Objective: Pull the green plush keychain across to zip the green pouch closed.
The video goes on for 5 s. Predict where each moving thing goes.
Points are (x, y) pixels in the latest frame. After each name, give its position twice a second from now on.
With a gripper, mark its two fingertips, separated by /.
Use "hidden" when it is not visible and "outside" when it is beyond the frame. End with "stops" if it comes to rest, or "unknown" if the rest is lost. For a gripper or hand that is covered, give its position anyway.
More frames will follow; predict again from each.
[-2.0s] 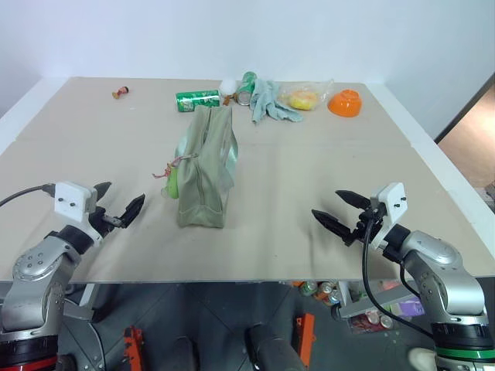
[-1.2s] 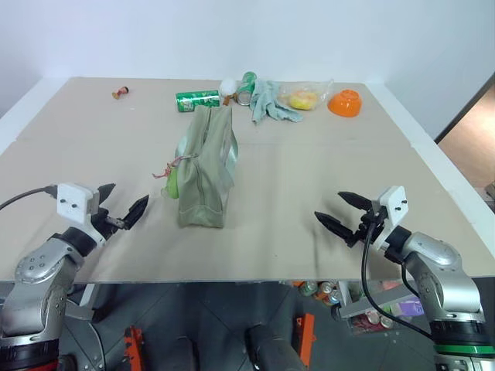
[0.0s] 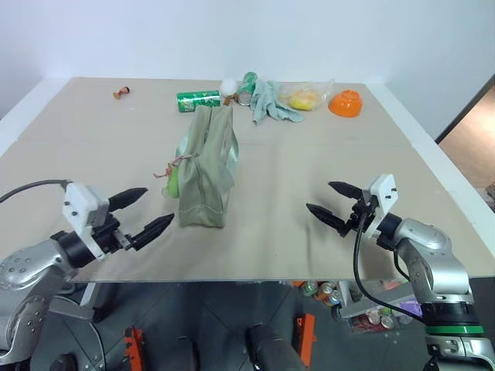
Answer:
green zippered pouch: (207, 167) (207, 167) (209, 166) (210, 165) (213, 170) (235, 199) (228, 188) (218, 183) (211, 184) stops
green plush keychain: (172, 182) (175, 182) (178, 174) (171, 175) (172, 175) (196, 205) (183, 183) (171, 173) (161, 174) (157, 177) (155, 178)
left gripper: (148, 189)/(174, 214) (173, 193)/(198, 219) (183, 187)/(204, 203) (189, 190)/(193, 192) (191, 192)/(195, 195) (210, 228)/(214, 232) (190, 208)/(194, 211) (167, 195)/(171, 198) (150, 182)/(164, 198) (124, 177)/(150, 195) (128, 184)/(152, 211)
right gripper: (328, 183)/(306, 204) (292, 180)/(291, 217) (289, 172)/(287, 208) (290, 172)/(286, 207) (292, 172)/(287, 209) (295, 173)/(290, 209) (296, 177)/(291, 211) (293, 178)/(288, 211) (289, 177)/(285, 210) (285, 161)/(278, 193) (273, 134)/(266, 166)

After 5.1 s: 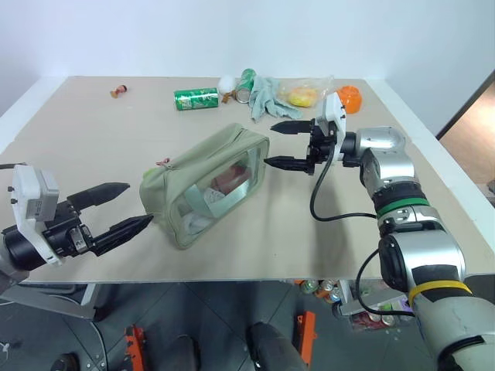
green zippered pouch: (207, 184) (207, 184) (211, 181) (243, 180) (253, 193) (255, 197) (258, 197) (258, 197) (258, 198) (257, 200) (255, 202)
green plush keychain: (154, 178) (154, 175) (162, 162) (200, 155) (216, 161) (220, 165) (221, 165) (222, 165) (223, 165) (224, 167) (222, 170)
left gripper: (130, 185)/(153, 216) (144, 176)/(168, 208) (148, 165)/(173, 196) (153, 154)/(177, 184) (161, 160)/(182, 189) (164, 167)/(183, 196) (167, 165)/(185, 194) (165, 161)/(183, 188) (164, 140)/(183, 165) (175, 127)/(192, 153) (186, 129)/(198, 157)
right gripper: (270, 128)/(264, 160) (254, 135)/(248, 157) (262, 144)/(258, 151) (300, 157)/(295, 163) (312, 178)/(307, 185) (317, 187)/(310, 198) (322, 192)/(309, 221) (317, 185)/(305, 211) (315, 189)/(309, 200) (313, 191)/(308, 199) (311, 192)/(306, 200)

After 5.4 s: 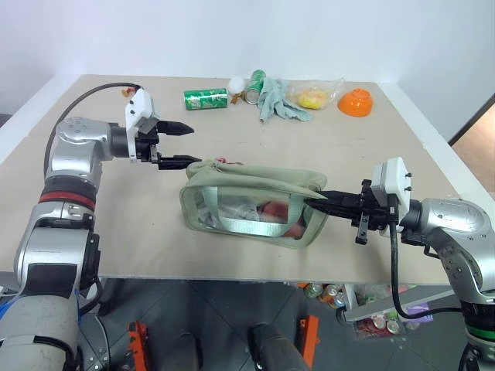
green plush keychain: (221, 172) (220, 175) (220, 180) (224, 161) (229, 128) (246, 151) (245, 163) (240, 162) stops
left gripper: (194, 131)/(203, 161) (212, 145)/(214, 176) (220, 158)/(210, 185) (215, 154)/(212, 163) (218, 124)/(217, 129) (236, 141)/(234, 148) (229, 147)/(228, 161) (212, 125)/(213, 157) (172, 128)/(183, 157) (164, 173)/(183, 190) (184, 176)/(199, 189)
right gripper: (309, 193)/(304, 201) (309, 193)/(304, 201) (309, 192)/(304, 200) (309, 191)/(304, 198) (309, 190)/(304, 197) (309, 189)/(304, 196) (308, 187)/(303, 195) (307, 185)/(301, 192) (305, 184)/(299, 193) stops

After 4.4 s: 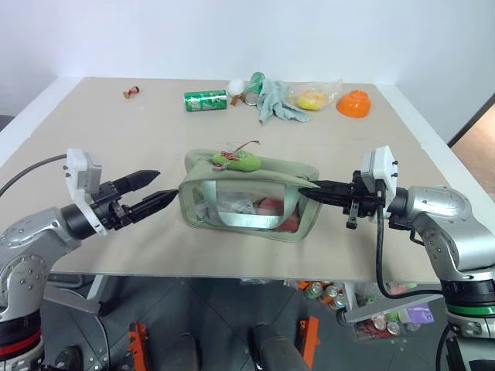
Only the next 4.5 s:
green zippered pouch: (249, 196) (248, 196) (251, 197) (253, 197) (259, 197) (259, 197) (259, 197) stops
green plush keychain: (237, 162) (236, 162) (241, 162) (239, 158) (244, 159) (243, 158) (256, 154) (292, 147) (339, 166) (345, 210)
left gripper: (160, 172)/(179, 190) (181, 174)/(199, 190) (194, 182)/(199, 185) (196, 181)/(200, 184) (200, 181)/(204, 184) stops
right gripper: (304, 182)/(298, 190) (302, 183)/(296, 190) (306, 188)/(301, 196) (351, 160)/(339, 185) (258, 142)/(248, 175) (250, 146)/(244, 166) (266, 147)/(263, 154) (310, 140)/(307, 146) (354, 162)/(350, 167) (357, 213)/(353, 216)

